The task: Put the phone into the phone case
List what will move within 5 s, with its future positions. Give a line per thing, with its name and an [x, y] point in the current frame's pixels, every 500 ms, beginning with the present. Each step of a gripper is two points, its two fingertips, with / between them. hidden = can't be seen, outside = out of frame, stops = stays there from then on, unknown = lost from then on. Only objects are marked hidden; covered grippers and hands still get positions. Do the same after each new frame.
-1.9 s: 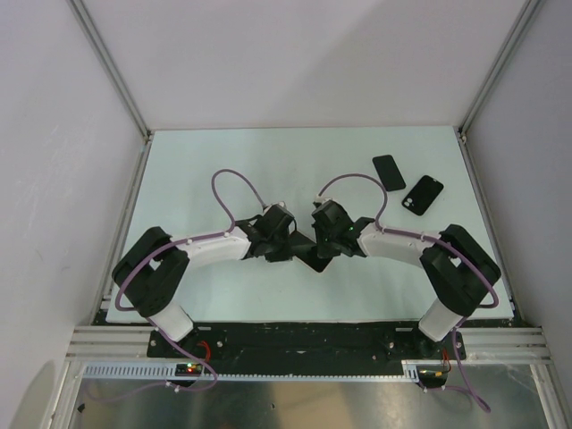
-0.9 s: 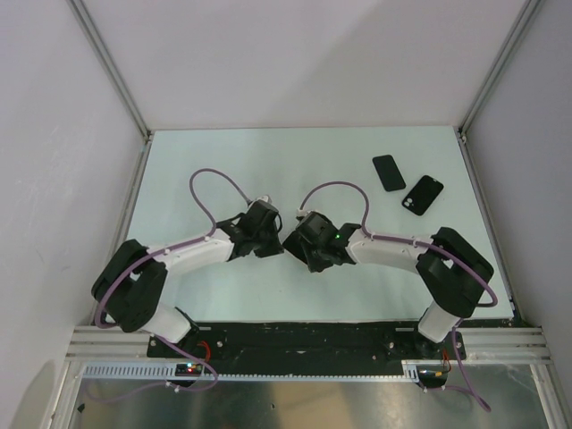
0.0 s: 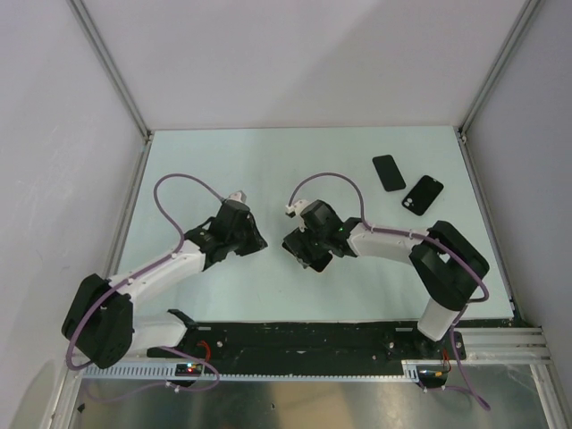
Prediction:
phone in cream case: [307, 251] [311, 234] [316, 217] [321, 200] stops
black phone case: [423, 195] [423, 195] [423, 195] [423, 195] [423, 195] [423, 195] [423, 195] [423, 195] [421, 198] [391, 211] [323, 240]
robot's left gripper: [262, 244]/[265, 243] [261, 245]/[264, 244] [260, 246]/[262, 245] [259, 247]/[262, 246] [258, 247]/[261, 246] [258, 244]/[262, 242] [258, 242]/[263, 240] [258, 242]/[263, 241] [257, 241]/[263, 239] [243, 241]/[266, 232] [236, 242]/[261, 232]
robot's right gripper: [299, 259]/[320, 241] [301, 259]/[317, 244] [307, 229]/[326, 224] [313, 201]/[333, 202] [311, 201]/[337, 203] [356, 169]/[383, 172] [398, 181]/[413, 188] [404, 192]/[413, 197] [406, 202]/[407, 202] [384, 206]/[384, 206] [305, 260]/[305, 260]

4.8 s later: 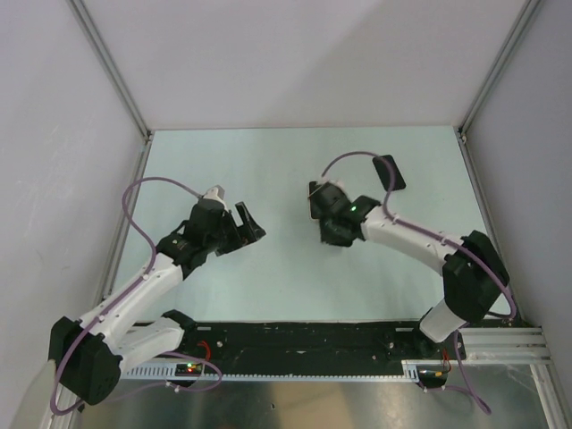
black phone case: [336, 229] [296, 263] [301, 261] [301, 261] [301, 261] [301, 261] [299, 260] [290, 263] [276, 267] stops
robot's left gripper: [239, 242]/[263, 231] [236, 247]/[260, 237] [259, 244]/[280, 240] [272, 252]/[287, 249] [271, 257]/[285, 254] [276, 255]/[289, 251] [282, 254]/[286, 252] [268, 255]/[268, 255] [257, 268]/[257, 268] [244, 272]/[266, 250] [228, 246]/[256, 233]
robot's right gripper: [328, 238]/[328, 238] [288, 281]/[303, 272] [321, 262]/[342, 259] [327, 256]/[346, 255] [336, 247]/[354, 248] [334, 246]/[352, 247] [333, 247]/[350, 248] [330, 246]/[348, 247] [340, 224]/[359, 229] [365, 187]/[388, 199] [389, 152]/[412, 160]

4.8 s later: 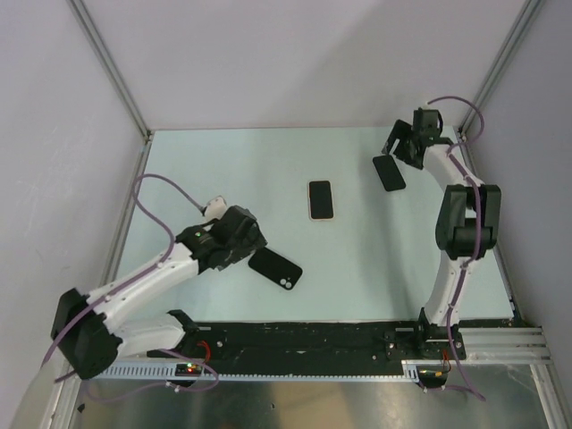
black phone: [389, 173] [389, 173] [389, 173] [387, 172] [379, 188] [367, 217] [354, 244] [339, 253] [331, 260] stops
robot's left gripper: [233, 256]/[260, 240] [226, 240]/[255, 232] [227, 237]/[257, 230] [228, 237]/[257, 230] [228, 236]/[258, 229] [237, 241]/[265, 233] [254, 254]/[278, 242] [285, 246]/[306, 233] [305, 247]/[320, 235] [319, 246]/[325, 242] [321, 245]/[325, 243]
robot's right gripper: [385, 152]/[407, 162] [386, 166]/[409, 171] [380, 173]/[404, 175] [378, 176]/[397, 175] [373, 186]/[392, 185] [359, 221]/[379, 219] [343, 250]/[364, 247] [329, 258]/[350, 256] [322, 265]/[342, 263] stops

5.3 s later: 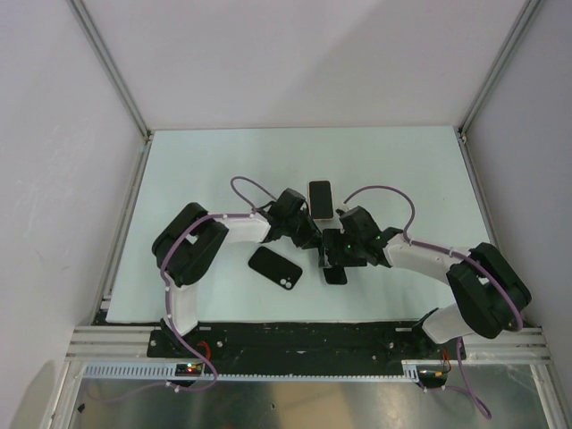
black phone: [333, 260] [335, 261] [328, 260] [305, 255] [286, 246] [281, 235] [283, 234] [290, 244] [295, 255] [297, 257] [293, 250]
robot's left gripper: [324, 245]/[328, 242] [330, 245]/[332, 244] [326, 245]/[327, 245] [292, 231]/[293, 230] [267, 226]/[267, 225] [265, 216]/[265, 216] [266, 217]/[268, 212] [273, 224]/[277, 218] [280, 241]/[281, 235] [283, 249]/[284, 247] [281, 243]/[281, 243]
robot's right gripper: [320, 265]/[342, 264] [322, 269]/[348, 268] [338, 249]/[363, 253] [325, 245]/[345, 253] [295, 246]/[307, 254] [285, 240]/[290, 247] [286, 240]/[286, 240] [298, 253]/[298, 253] [306, 261]/[306, 261] [306, 263]/[306, 264] [306, 248]/[310, 255]

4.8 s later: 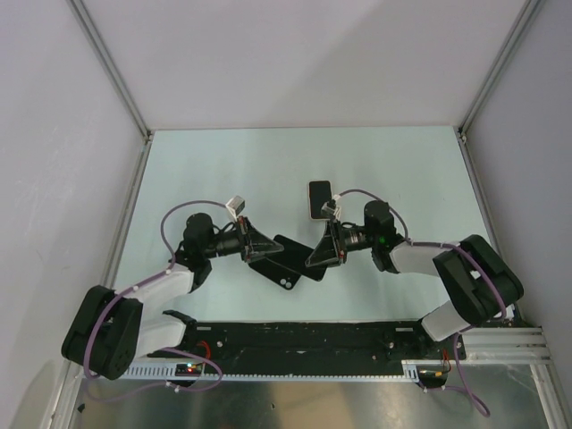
black phone case: [275, 267] [275, 267] [275, 267] [275, 267] [274, 267] [298, 262] [304, 261] [305, 261] [306, 260] [309, 257] [311, 256]
black phone: [297, 257] [284, 240] [257, 232] [256, 238] [250, 233] [257, 236] [271, 244] [288, 248] [302, 251] [309, 250] [311, 250]
robot's left gripper: [283, 248]/[283, 248] [267, 237]/[267, 237] [241, 230]/[241, 230] [242, 234]/[242, 234] [236, 229]/[236, 229] [245, 230]/[245, 230] [261, 237]/[261, 237] [280, 240]/[280, 240] [291, 243]/[291, 243] [297, 243]/[297, 243] [298, 243]/[298, 243]
robot's right gripper: [305, 262]/[306, 265] [324, 226]/[336, 234] [312, 272]/[326, 274] [294, 271]/[308, 271] [296, 273]/[301, 273] [324, 252]/[324, 252] [318, 251]/[334, 248] [338, 246]/[346, 248] [332, 247]/[338, 249] [330, 251]/[336, 254] [330, 248]/[345, 255]

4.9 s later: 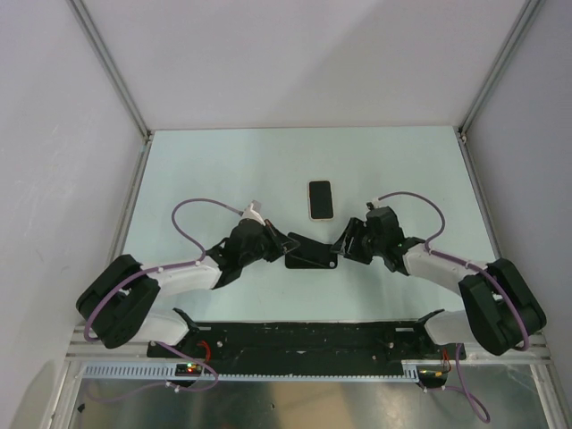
black phone: [311, 250] [313, 249] [314, 248] [315, 250] [315, 252] [316, 253] [318, 256] [318, 261] [314, 265] [310, 267] [309, 267]
robot's left gripper: [298, 243]/[298, 243] [300, 243]/[300, 243] [305, 242]/[305, 242] [302, 245]/[302, 245] [301, 249]/[301, 249] [303, 251]/[303, 251] [304, 253]/[304, 253] [301, 270]/[306, 266] [294, 275]/[302, 270] [286, 277]/[296, 272] [277, 279]/[287, 276]
robot's right gripper: [331, 248]/[344, 254] [321, 244]/[339, 253] [319, 241]/[336, 252] [319, 241]/[337, 251] [322, 249]/[341, 259] [322, 252]/[342, 262] [330, 252]/[350, 261] [328, 249]/[348, 258] [329, 249]/[348, 257] [326, 248]/[343, 253] [320, 251]/[335, 255]

